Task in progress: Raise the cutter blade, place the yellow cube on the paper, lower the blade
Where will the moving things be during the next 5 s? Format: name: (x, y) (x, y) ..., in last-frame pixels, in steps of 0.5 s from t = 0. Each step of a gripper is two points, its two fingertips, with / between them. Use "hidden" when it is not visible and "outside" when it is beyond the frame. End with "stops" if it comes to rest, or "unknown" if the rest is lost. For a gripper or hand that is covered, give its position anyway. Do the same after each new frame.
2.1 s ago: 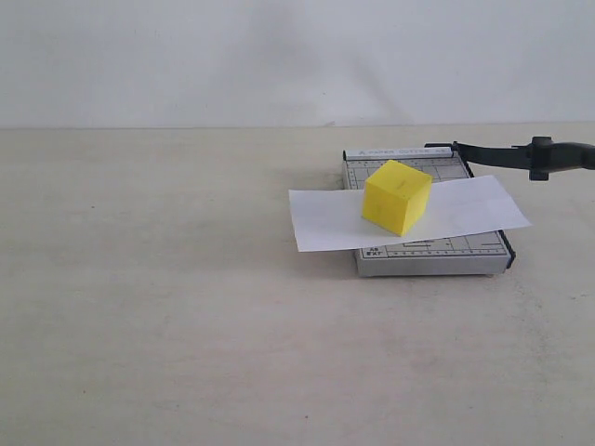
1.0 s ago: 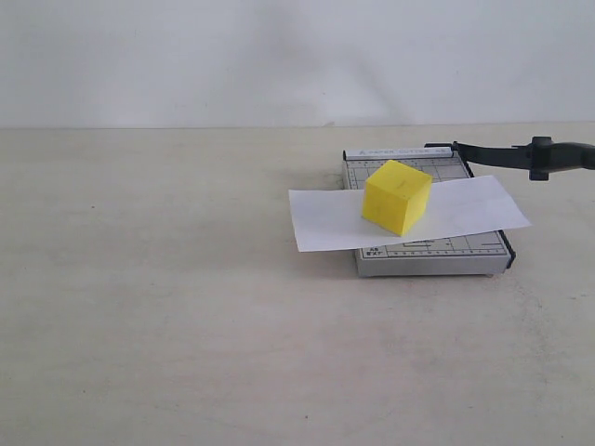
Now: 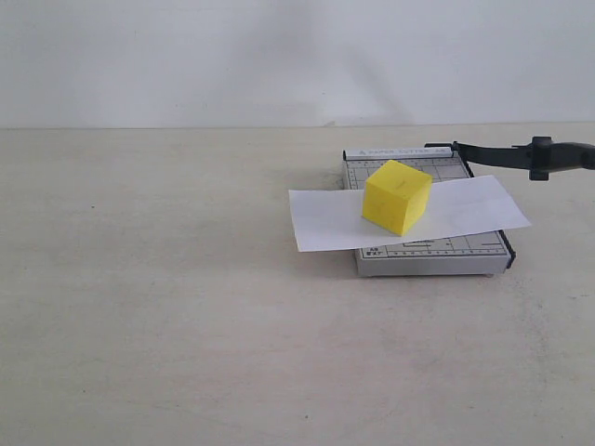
black cutter blade with handle: (539, 157) (539, 157) (539, 157) (539, 157) (539, 157) (537, 166) (530, 188) (525, 209) (521, 225) (520, 230) (519, 234)
robot's right gripper: outside outside outside (577, 123)/outside (583, 141)/outside outside (591, 153)/outside (571, 243)/(593, 241) (565, 262)/(585, 262) (565, 261)/(585, 261) (565, 268)/(585, 268)

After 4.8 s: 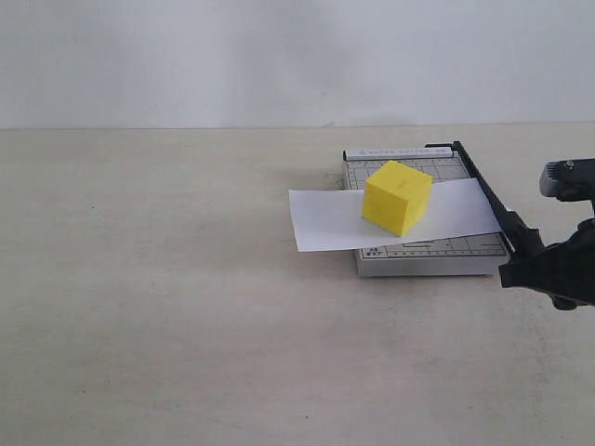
robot's right gripper: (566, 264)/(586, 264) (561, 277)/(581, 277) (571, 265)/outside (581, 205)/outside outside outside outside outside stops

